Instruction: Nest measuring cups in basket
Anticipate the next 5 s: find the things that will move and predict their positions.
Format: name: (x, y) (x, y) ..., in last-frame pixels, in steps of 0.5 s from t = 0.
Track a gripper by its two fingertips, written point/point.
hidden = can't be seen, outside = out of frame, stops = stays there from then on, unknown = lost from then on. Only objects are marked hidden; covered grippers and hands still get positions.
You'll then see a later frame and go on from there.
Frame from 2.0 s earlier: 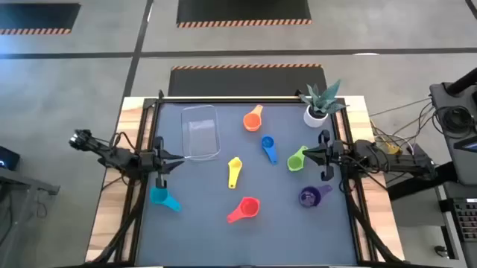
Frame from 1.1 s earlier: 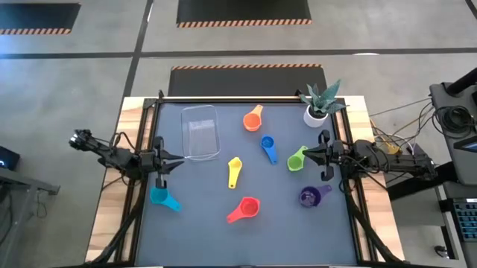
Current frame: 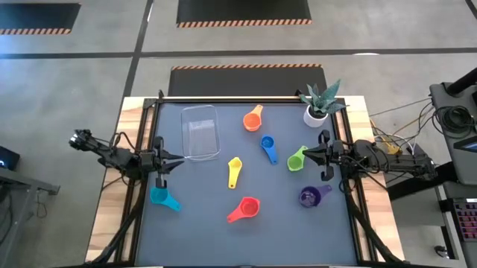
robot's left gripper: (184, 158)/(184, 161) (184, 158)/(184, 161) (184, 159)/(184, 161) (173, 150)/(173, 152) (162, 141)/(162, 143) (160, 139)/(159, 141) (169, 140)/(169, 143) (193, 146)/(193, 148) (207, 161)/(207, 164) (212, 168)/(212, 171) (213, 168)/(214, 171)
robot's right gripper: (302, 153)/(302, 153) (302, 153)/(302, 153) (302, 153)/(302, 153) (304, 150)/(304, 150) (311, 144)/(311, 144) (319, 136)/(319, 136) (316, 130)/(316, 130) (309, 131)/(309, 131) (301, 131)/(301, 131) (296, 138)/(296, 138) (293, 143)/(293, 143)

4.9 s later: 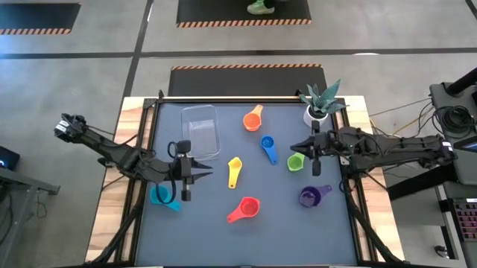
robot's left gripper: (213, 168)/(213, 171) (220, 173)/(220, 175) (230, 174)/(230, 176) (251, 174)/(251, 177) (270, 184)/(269, 186) (277, 182)/(277, 185) (282, 178)/(281, 182) (286, 176)/(283, 187) (286, 175)/(281, 189) (263, 139)/(260, 152) (253, 117)/(252, 128)
robot's right gripper: (293, 145)/(293, 145) (295, 140)/(295, 140) (298, 140)/(298, 140) (310, 136)/(310, 136) (310, 136)/(310, 136) (311, 139)/(311, 139) (314, 138)/(314, 138) stops

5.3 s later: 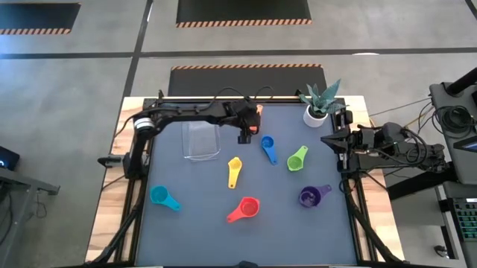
orange measuring cup: (253, 119) (253, 119) (254, 119) (257, 119) (266, 120) (285, 140) (305, 170) (309, 182) (311, 187) stops
robot's left gripper: (254, 120)/(254, 130) (253, 125)/(252, 134) (252, 128)/(252, 130) (252, 128)/(252, 129) (263, 127)/(263, 127) (279, 153)/(279, 153) (297, 183)/(297, 183) (302, 194)/(302, 194) (306, 202)/(306, 203) stops
robot's right gripper: (315, 140)/(315, 140) (315, 140)/(315, 140) (315, 139)/(315, 139) (315, 139)/(315, 139) (315, 139)/(315, 139) (323, 141)/(323, 141) (337, 148)/(337, 148) stops

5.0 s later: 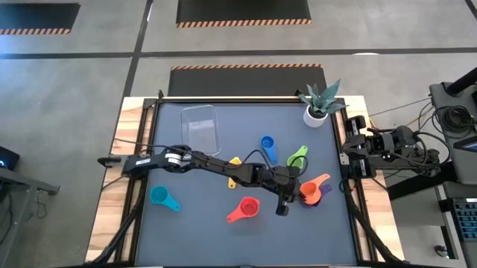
robot's left gripper: (306, 199)/(306, 199) (307, 197)/(306, 201) (305, 196)/(303, 202) (290, 185)/(288, 189) (255, 178)/(254, 180) (230, 151)/(230, 154) (217, 146)/(218, 149) stops
robot's right gripper: (336, 148)/(336, 148) (336, 148)/(336, 148) (336, 148)/(336, 148) (325, 145)/(325, 145) (304, 150)/(304, 150) (309, 158)/(309, 158) (310, 171)/(310, 171) (304, 167)/(304, 167) (306, 174)/(306, 174) (308, 178)/(308, 178) (313, 182)/(313, 182)

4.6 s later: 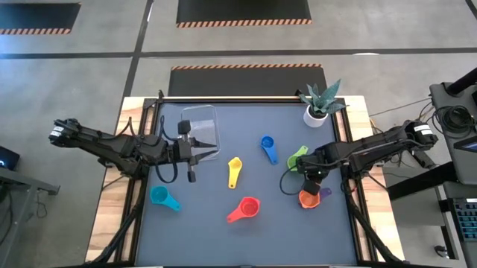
robot's left gripper: (217, 147)/(217, 149) (217, 147)/(217, 149) (217, 146)/(217, 149) (217, 146)/(217, 149) (223, 151)/(223, 154) (231, 171)/(231, 174) (224, 203)/(224, 205) (236, 210)/(235, 212) (250, 207)/(245, 214) (256, 203)/(252, 213) (255, 207)/(252, 216)
robot's right gripper: (308, 179)/(308, 179) (315, 183)/(315, 183) (318, 187)/(318, 187) (318, 188)/(318, 188) (304, 167)/(304, 167) (286, 153)/(286, 153) (288, 146)/(288, 146) stops

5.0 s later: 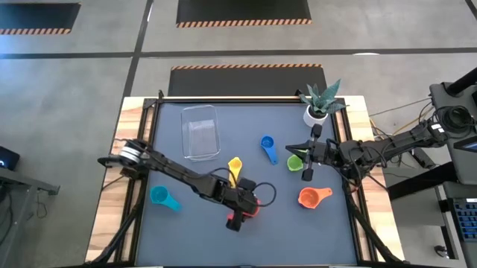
red measuring cup: (245, 209) (245, 209) (245, 209) (249, 206) (267, 193) (282, 185) (290, 187) (296, 189) (298, 189) stops
robot's left gripper: (255, 207)/(252, 216) (255, 211)/(252, 220) (253, 214)/(251, 219) (253, 215)/(253, 215) (269, 204)/(269, 204) (285, 194)/(285, 194) (296, 197)/(296, 198) (299, 202)/(299, 202) (301, 199)/(301, 199) stops
robot's right gripper: (289, 145)/(289, 145) (288, 145)/(288, 145) (288, 146)/(288, 146) (288, 146)/(288, 146) (299, 154)/(299, 154) (304, 156)/(304, 156) (317, 154)/(317, 154) stops

